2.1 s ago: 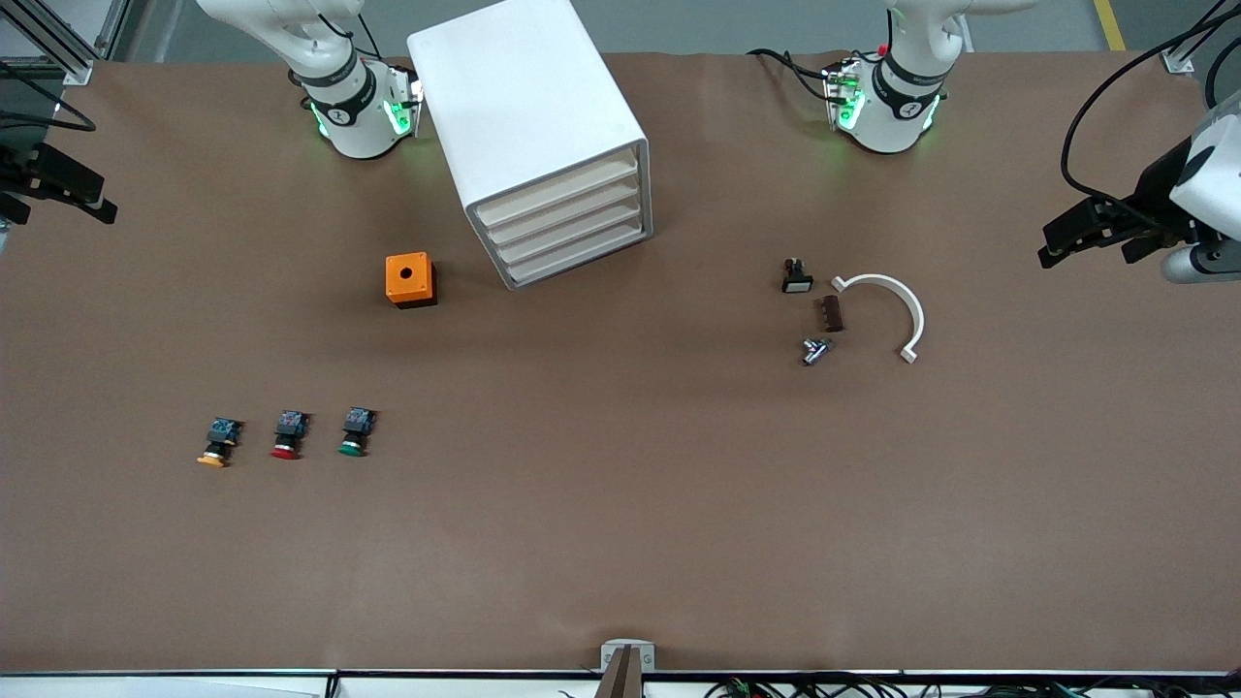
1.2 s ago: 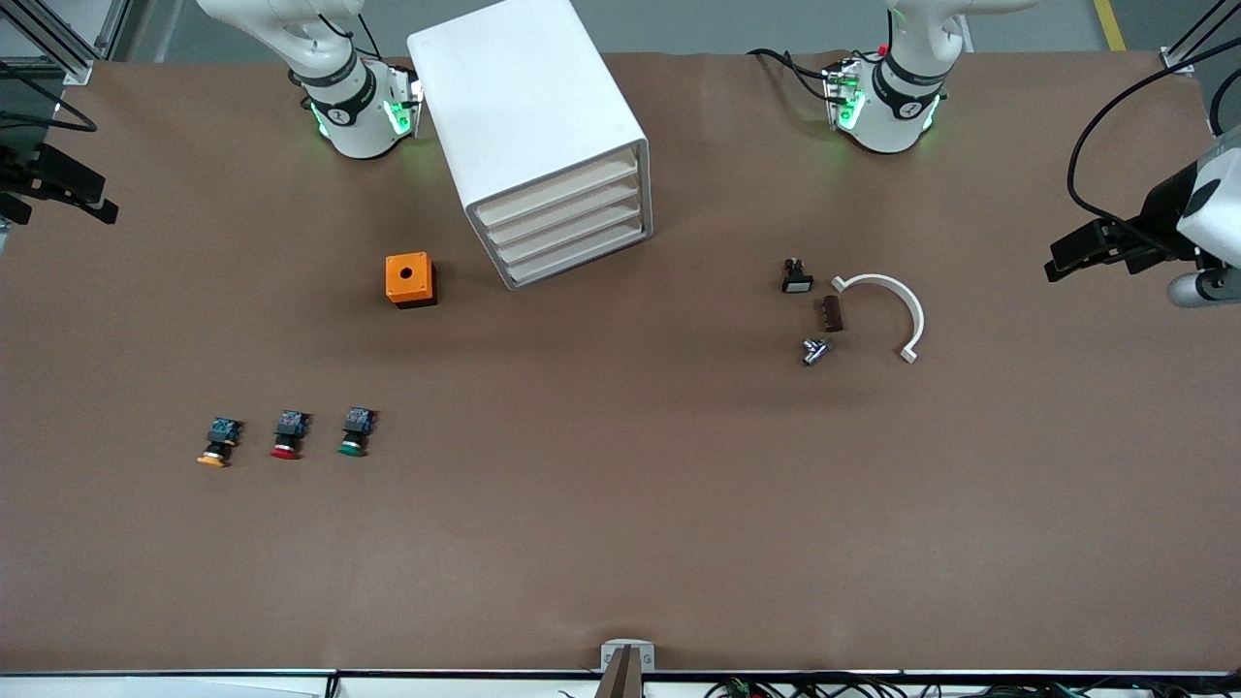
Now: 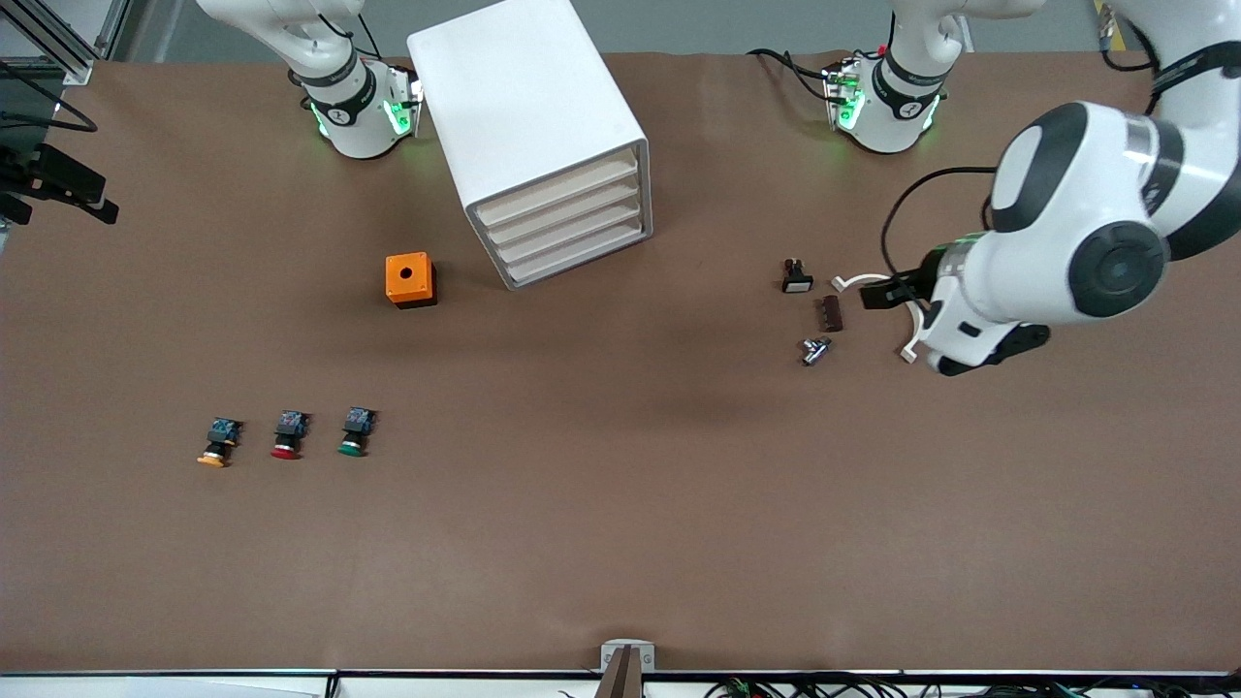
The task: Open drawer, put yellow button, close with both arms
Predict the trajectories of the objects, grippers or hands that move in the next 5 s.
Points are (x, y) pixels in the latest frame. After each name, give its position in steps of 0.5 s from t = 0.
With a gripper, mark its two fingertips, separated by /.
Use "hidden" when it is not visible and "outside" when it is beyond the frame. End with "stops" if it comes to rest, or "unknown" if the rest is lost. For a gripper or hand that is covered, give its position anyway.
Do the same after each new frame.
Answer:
white drawer: (527, 114) (527, 114) (527, 114) (527, 114) (527, 114) (527, 114) (527, 114) (527, 114) (527, 114) (530, 120) (541, 146)
robot's left gripper: (871, 291)/(934, 268) (767, 290)/(812, 243) (702, 278)/(728, 224) (649, 260)/(659, 209) (628, 238)/(631, 202) (616, 212)/(618, 184) (609, 200)/(610, 176) (601, 183)/(602, 163) (596, 167)/(596, 157) (597, 166)/(597, 161) (610, 188)/(610, 183)
robot's right gripper: (32, 217)/(113, 216) (32, 217)/(113, 216) (32, 217)/(113, 216) (33, 216)/(113, 215) (27, 215)/(109, 214) (56, 246)/(133, 245) (83, 327)/(154, 330) (115, 355)/(172, 365) (168, 376)/(218, 386) (186, 403)/(235, 411) (196, 423)/(244, 431)

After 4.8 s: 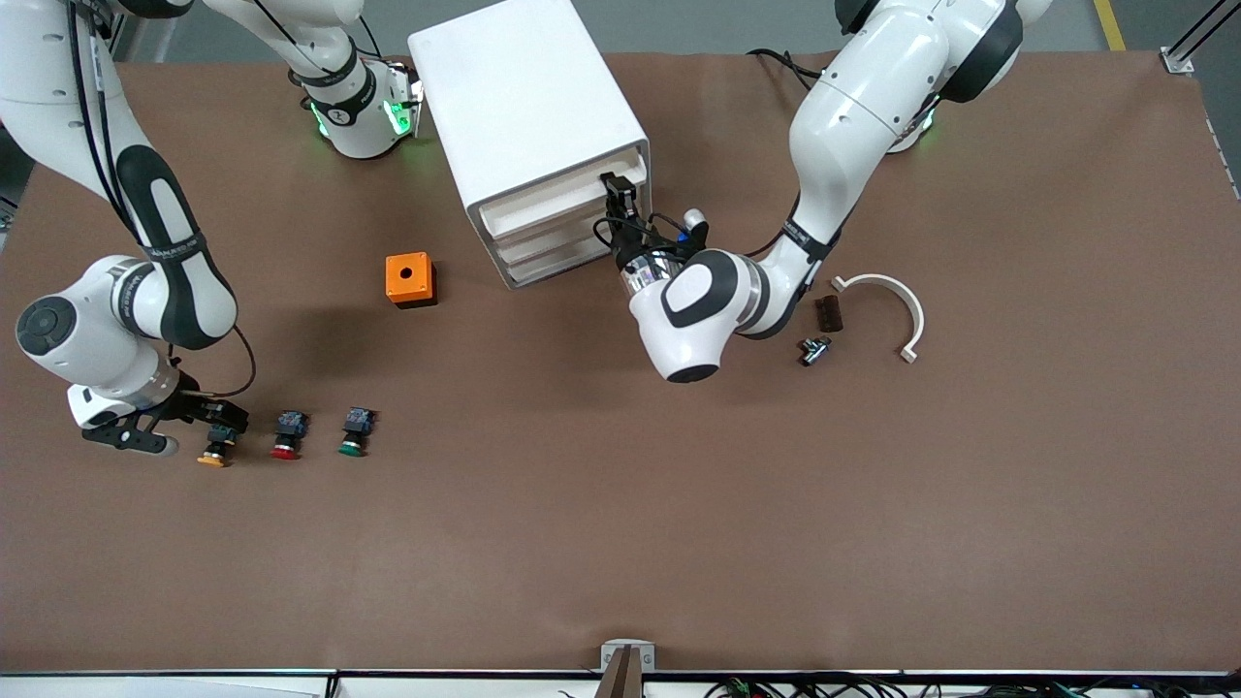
yellow push button: (219, 442) (219, 442) (220, 441) (218, 422) (256, 371) (365, 315) (480, 275) (545, 247) (581, 243) (593, 245) (593, 246)
white drawer: (535, 132) (555, 175) (568, 203) (580, 228) stops
robot's left gripper: (604, 177)/(604, 173) (621, 208)/(621, 203) (634, 241)/(634, 235) (649, 272)/(649, 264) (650, 292)/(653, 269) (653, 305)/(670, 262) (672, 335)/(706, 282) (718, 356)/(761, 314) (711, 375)/(762, 342) (680, 373)/(730, 340) (682, 374)/(734, 342)
robot's right gripper: (191, 418)/(239, 427) (201, 426)/(248, 435) (218, 429)/(239, 432) (209, 414)/(230, 420) (253, 345)/(273, 359) (375, 291)/(394, 310) (503, 252)/(519, 272) (558, 225)/(574, 245) (592, 227)/(607, 245) (599, 226)/(616, 245) (558, 218)/(604, 254)

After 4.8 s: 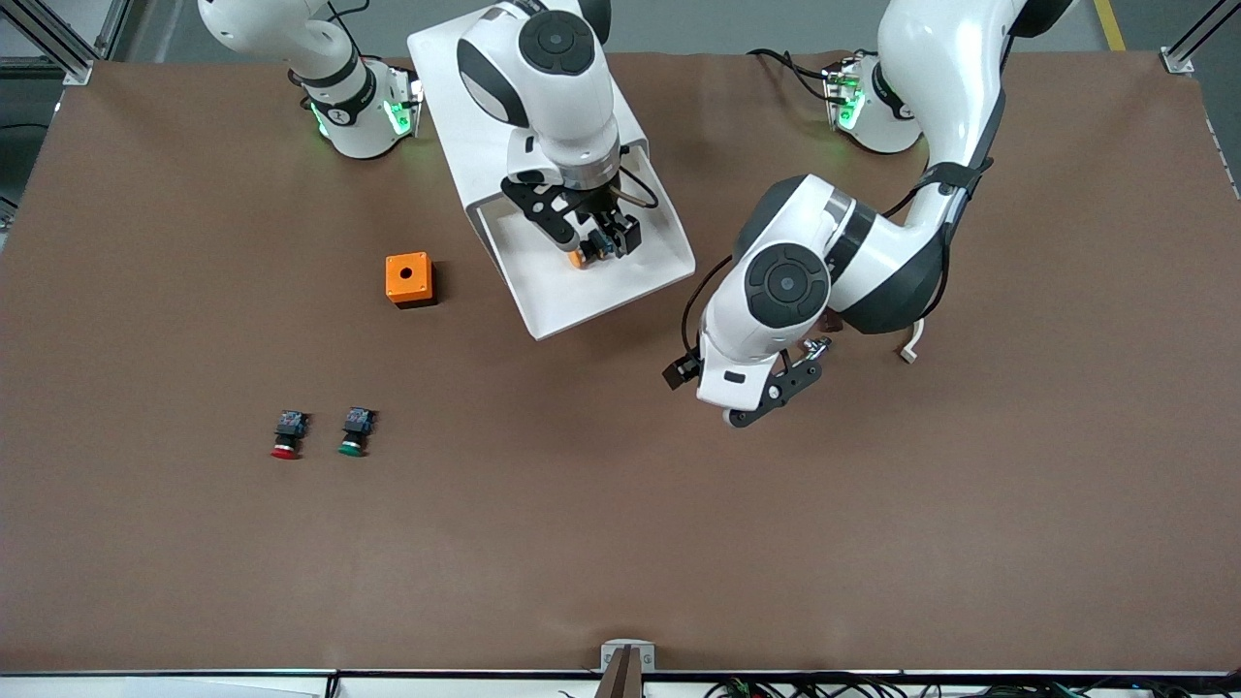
white drawer: (582, 237) (582, 237) (582, 237) (580, 234) (576, 229) (562, 198) (546, 162) (531, 124) (527, 114) stops
robot's left gripper: (682, 374)/(733, 341) (663, 361)/(716, 331) (624, 336)/(677, 310) (605, 336)/(657, 313) (588, 321)/(642, 300) (562, 293)/(616, 273) (536, 258)/(589, 241) (521, 230)/(574, 215) (516, 220)/(569, 206) (515, 219)/(568, 204) (525, 239)/(577, 222)
robot's right gripper: (585, 219)/(620, 250) (459, 239)/(518, 270) (249, 280)/(319, 289) (103, 273)/(182, 273) (88, 275)/(168, 276) (80, 258)/(162, 260) (67, 236)/(149, 239) (55, 210)/(134, 215) (58, 205)/(134, 208) (43, 199)/(121, 202) (36, 197)/(116, 201)

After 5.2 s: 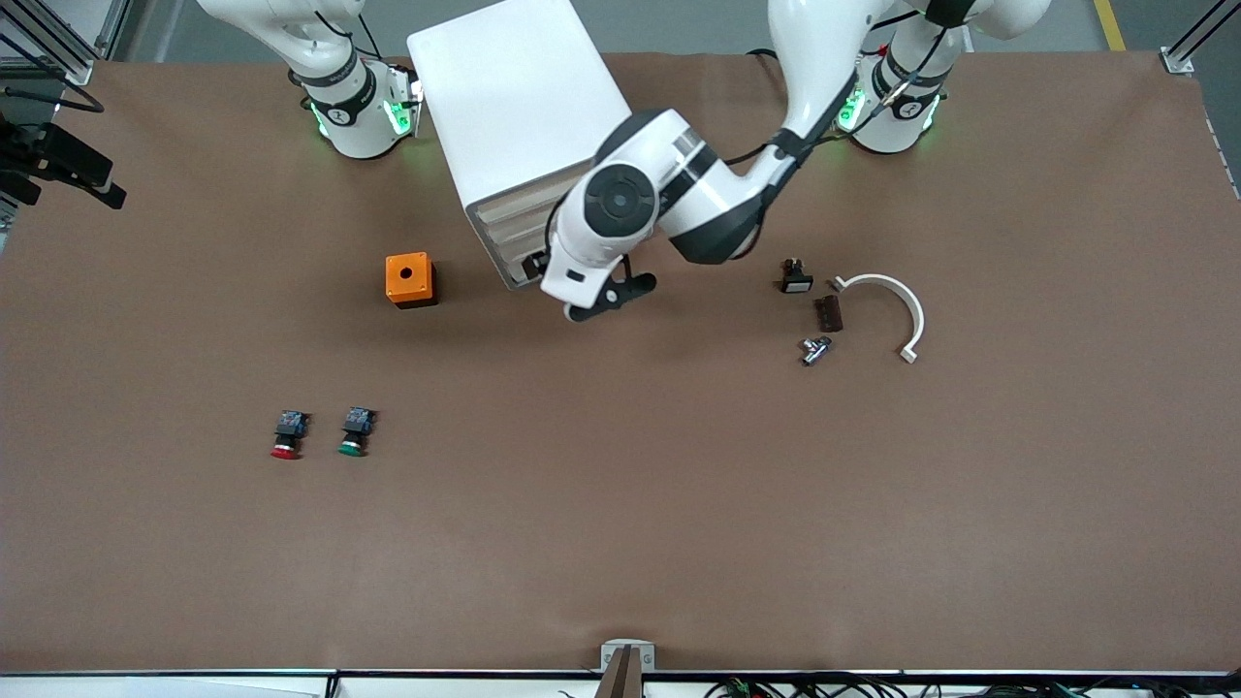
robot's left gripper: (541, 266)/(593, 245) (609, 322)/(658, 289) (673, 351)/(720, 312) (844, 329)/(903, 306) (955, 258)/(1023, 249) (965, 246)/(1031, 242) (970, 245)/(1037, 241) (992, 252)/(1059, 246) (1026, 244)/(1098, 237) (1047, 240)/(1123, 235) (1045, 239)/(1121, 234)

